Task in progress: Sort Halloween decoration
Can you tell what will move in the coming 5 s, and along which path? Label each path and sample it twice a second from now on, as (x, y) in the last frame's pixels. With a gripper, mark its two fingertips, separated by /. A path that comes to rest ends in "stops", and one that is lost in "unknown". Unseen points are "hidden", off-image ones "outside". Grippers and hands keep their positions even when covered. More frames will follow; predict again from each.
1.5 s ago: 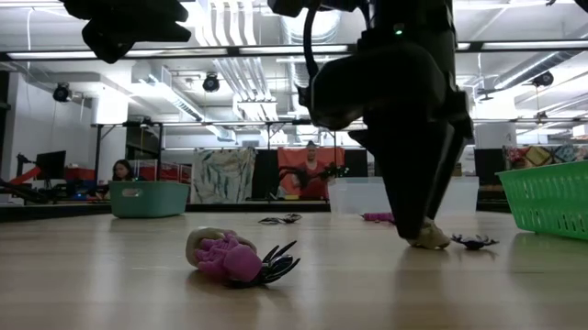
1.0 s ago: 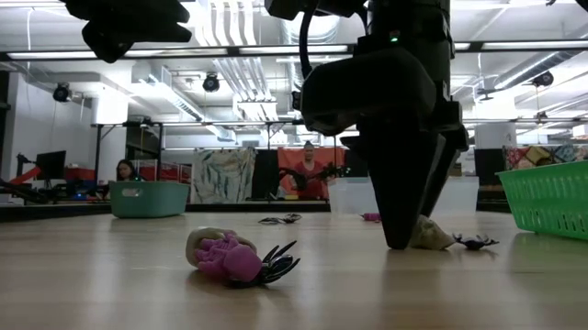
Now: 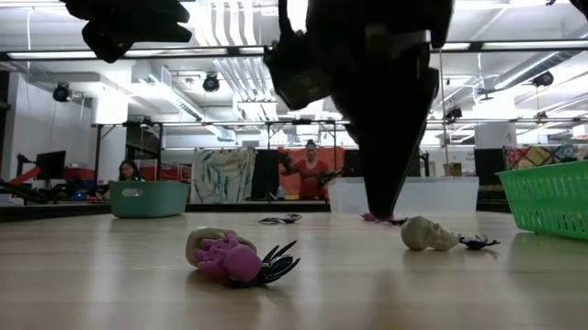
beige toy skull: (429, 234) (429, 234) (429, 234) (429, 234) (399, 191) (419, 115) (505, 105) (573, 151) hidden hidden hidden
robot's left gripper: (189, 35)/(189, 20) (190, 35)/(189, 21) (190, 35)/(189, 21) (191, 35)/(191, 22) (192, 32)/(192, 18) (192, 31)/(192, 16) (194, 16)/outside (214, 20)/(213, 6) (237, 47)/(240, 38) (239, 44)/(242, 35) (242, 47)/(245, 38)
robot's right gripper: (378, 211)/(380, 213) (428, 216)/(418, 216) (427, 251)/(416, 246) (425, 265)/(420, 262) (370, 204)/(367, 205) (415, 124)/(408, 128) (502, 109)/(491, 112) outside outside outside/(581, 169) (464, 80)/(449, 84)

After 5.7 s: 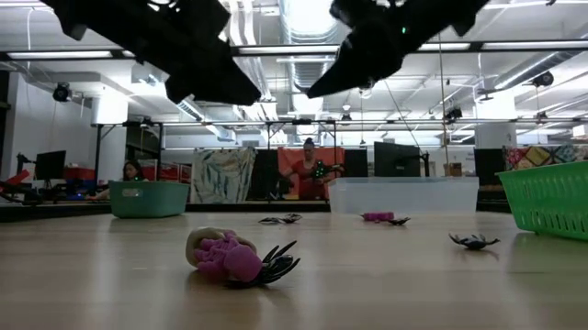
robot's left gripper: (253, 102)/(259, 97) (261, 127)/(264, 126) (259, 162)/(259, 162) (264, 196)/(264, 196) (266, 212)/(266, 212) (262, 217)/(262, 217) (265, 204)/(265, 204) (271, 198)/(271, 198) (268, 217)/(268, 217) (261, 208)/(261, 208) (266, 156)/(266, 156)
robot's right gripper: (307, 96)/(307, 96) (333, 155)/(334, 156) (322, 185)/(322, 185) (301, 185)/(301, 185) (291, 176)/(292, 176) (288, 184)/(289, 184) (288, 183)/(288, 184) (289, 185)/(289, 186) (291, 189)/(292, 190) (304, 207)/(304, 208) (280, 180)/(280, 181)

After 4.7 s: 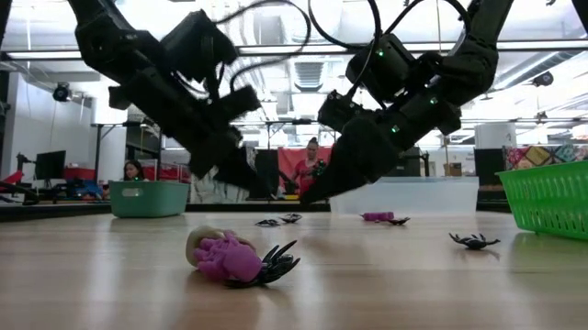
robot's left gripper: (269, 194)/(269, 194) (260, 133)/(260, 133) (237, 129)/(237, 129) (230, 156)/(230, 156) (247, 198)/(247, 198) (251, 218)/(251, 218) (252, 222)/(252, 222) (245, 211)/(245, 211) (241, 218)/(241, 218) (261, 201)/(262, 206) (275, 218)/(273, 228)
robot's right gripper: (299, 202)/(300, 202) (267, 165)/(269, 168) (253, 196)/(257, 197) (261, 225)/(265, 221) (281, 204)/(283, 202) (291, 219)/(292, 217) (270, 200)/(272, 198) (266, 196)/(266, 196) (272, 230)/(272, 230) (269, 202)/(269, 202) (287, 191)/(287, 191)

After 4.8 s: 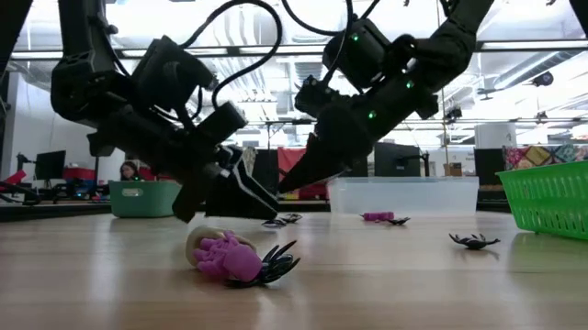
black plastic spider: (274, 224) (273, 223) (272, 223) (269, 223) (268, 223) (266, 223) (267, 223) (264, 223) (259, 223) (253, 224) (254, 225)
robot's left gripper: (275, 207)/(274, 216) (277, 225)/(275, 233) (276, 221)/(276, 224) (270, 189)/(270, 190) (262, 210)/(262, 211) (264, 223)/(264, 224) (261, 226)/(261, 227) (260, 228)/(260, 229) (258, 229)/(258, 229) (230, 230)/(228, 229) (240, 196)/(238, 195)
robot's right gripper: (279, 192)/(279, 192) (288, 190)/(288, 190) (288, 191)/(288, 191) (292, 193)/(292, 193) (284, 210)/(284, 210) (278, 225)/(278, 225) (264, 209)/(264, 209) (276, 221)/(276, 221) (273, 219)/(273, 219) (273, 184)/(273, 184) (281, 193)/(281, 193)

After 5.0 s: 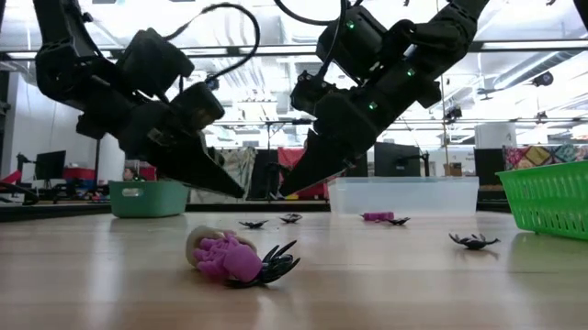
black plastic spider: (254, 225) (254, 225) (254, 225) (258, 220) (278, 198) (298, 175) (324, 141) (352, 121) (362, 163) hidden hidden
robot's left gripper: (240, 196)/(238, 195) (266, 207)/(257, 210) (261, 228)/(253, 233) (259, 230)/(255, 233) (260, 221)/(256, 223) (292, 180)/(289, 180) (343, 117)/(344, 117) (352, 113)/(356, 111) (362, 162)/(366, 162) (363, 183)/(367, 183) (360, 189)/(369, 189)
robot's right gripper: (281, 193)/(281, 193) (288, 194)/(288, 194) (288, 194)/(288, 194) (288, 194)/(288, 194) (293, 197)/(293, 197) (318, 164)/(318, 164) (369, 99)/(369, 99) (373, 86)/(373, 86) stops

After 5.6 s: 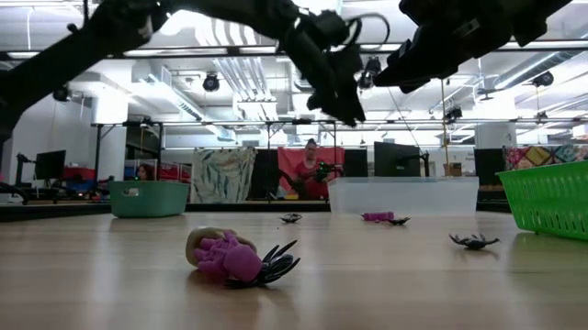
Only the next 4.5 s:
robot's left gripper: (353, 124)/(361, 120) (330, 101)/(337, 94) (291, 79)/(295, 69) (245, 71)/(248, 59) (216, 67)/(220, 55) stops
robot's right gripper: (374, 83)/(374, 83) (384, 66)/(384, 66) (370, 74)/(370, 74) (359, 124)/(359, 125) (384, 174)/(384, 174) (375, 201)/(375, 200) (374, 206)/(378, 203) (373, 210)/(377, 208) (376, 221)/(379, 219) (375, 219)/(375, 219)

